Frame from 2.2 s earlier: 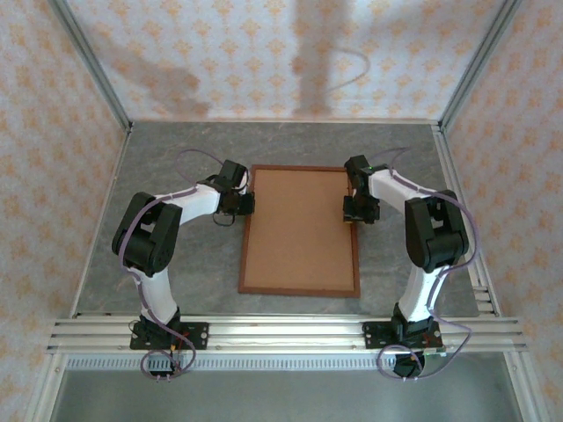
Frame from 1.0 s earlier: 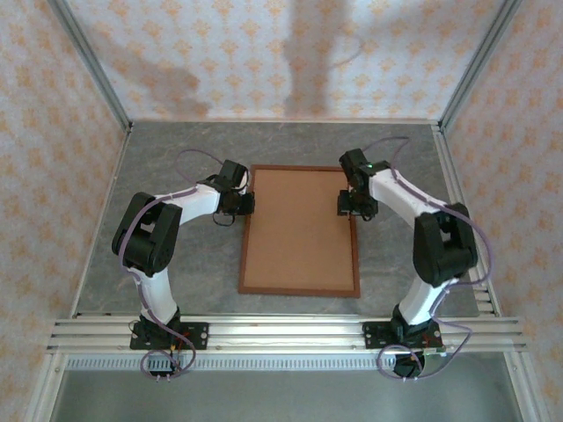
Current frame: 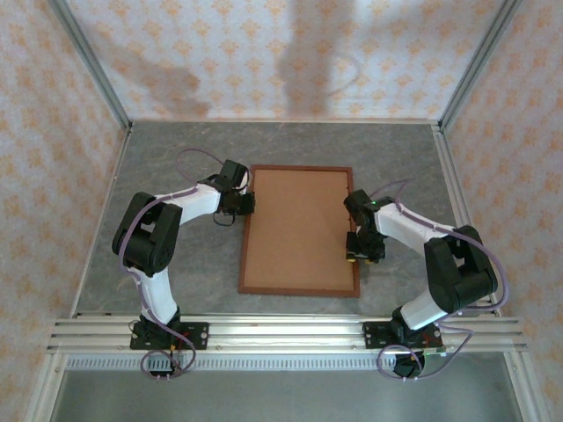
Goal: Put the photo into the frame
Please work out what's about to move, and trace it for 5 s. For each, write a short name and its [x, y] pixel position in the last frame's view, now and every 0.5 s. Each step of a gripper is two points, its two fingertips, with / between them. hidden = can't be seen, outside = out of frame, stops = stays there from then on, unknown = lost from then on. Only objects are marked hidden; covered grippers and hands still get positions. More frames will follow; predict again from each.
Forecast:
robot's left gripper: [248, 207]/[250, 207] [248, 208]/[250, 208] [247, 207]/[249, 207] [247, 207]/[249, 207] [247, 208]/[249, 207] [233, 191]/[244, 189] [238, 188]/[247, 186] [242, 189]/[249, 188] [245, 190]/[253, 189] stops
robot's right gripper: [354, 259]/[365, 261] [347, 262]/[358, 263] [344, 257]/[358, 258] [346, 211]/[358, 215] [348, 209]/[353, 210] stops

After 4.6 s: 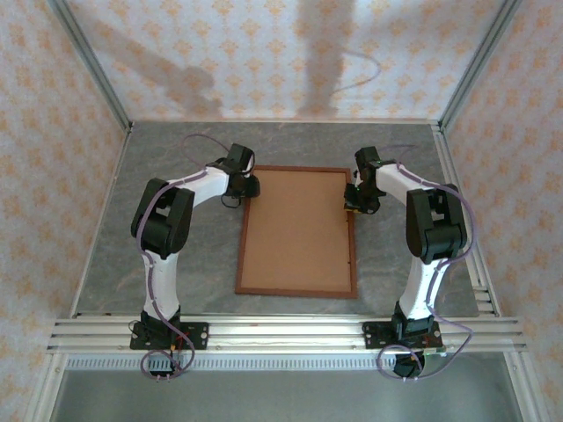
robot's left gripper: [248, 192]/[255, 192] [244, 193]/[256, 192] [243, 187]/[250, 187] [246, 190]/[253, 189] [245, 190]/[253, 190] [233, 190]/[245, 190] [236, 224]/[245, 223] [241, 225]/[249, 225] [245, 226]/[253, 226] [238, 223]/[251, 225] [230, 220]/[245, 221]

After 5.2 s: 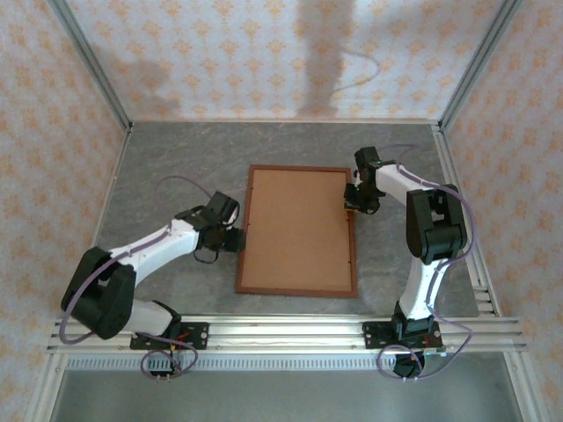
wooden picture frame with brown backing: [297, 229] [297, 229] [299, 229] [299, 229] [299, 229] [299, 229] [298, 229] [295, 229] [293, 229] [287, 227] [280, 224]
robot's left gripper: [227, 242]/[241, 243] [233, 261]/[242, 262] [238, 263]/[247, 264] [240, 264]/[251, 266] [234, 259]/[249, 262] [231, 234]/[248, 233] [235, 218]/[256, 214] [244, 220]/[261, 217] [251, 250]/[266, 248] [220, 231]/[242, 227] [206, 184]/[230, 177]
robot's right gripper: [349, 209]/[352, 209] [349, 209]/[352, 209] [349, 207]/[352, 208] [348, 207]/[351, 207] [348, 206]/[351, 207] [347, 204]/[355, 206] [341, 201]/[361, 209] [337, 203]/[353, 210] [330, 196]/[345, 203] [291, 177]/[311, 181] [342, 216]/[367, 223]

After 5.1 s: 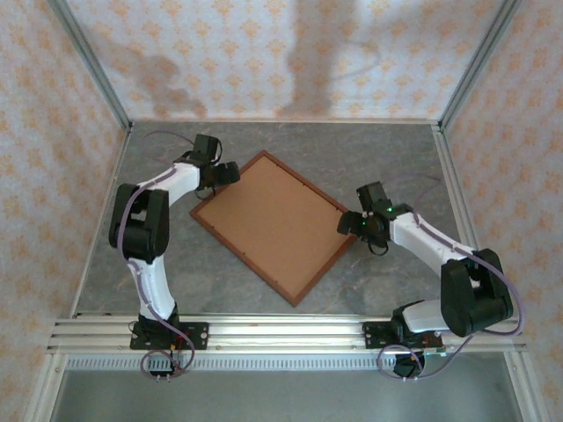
wooden picture frame with brown backing: [278, 223] [279, 225] [282, 228] [288, 233] stops
robot's left gripper: [209, 181]/[233, 175] [223, 183]/[238, 181] [212, 221]/[219, 220] [221, 234]/[224, 233] stops
robot's right gripper: [345, 228]/[370, 236] [333, 227]/[355, 236] [333, 199]/[352, 207] [343, 199]/[367, 202] [360, 210]/[380, 212] [359, 215]/[377, 217] [356, 216]/[370, 217] [352, 217]/[368, 218] [359, 210]/[377, 212] [366, 249]/[381, 252] [361, 252]/[375, 254]

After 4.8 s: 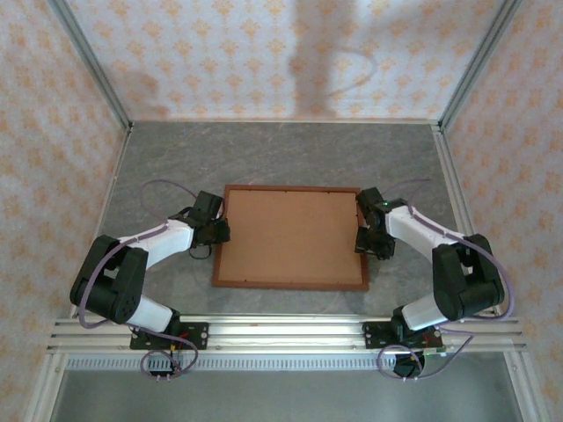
robot's left gripper: [221, 234]/[224, 233] [221, 234]/[224, 233] [221, 234]/[224, 233] [221, 233]/[224, 233] [222, 233]/[224, 233] [218, 236]/[229, 235] [213, 207]/[224, 206] [216, 209]/[226, 208] [220, 209]/[230, 208] [222, 209]/[232, 209] [215, 203]/[225, 202]
robot's right gripper: [363, 252]/[377, 255] [359, 252]/[372, 254] [356, 253]/[370, 254] [357, 228]/[374, 231] [358, 228]/[369, 231] [361, 228]/[365, 229] stops

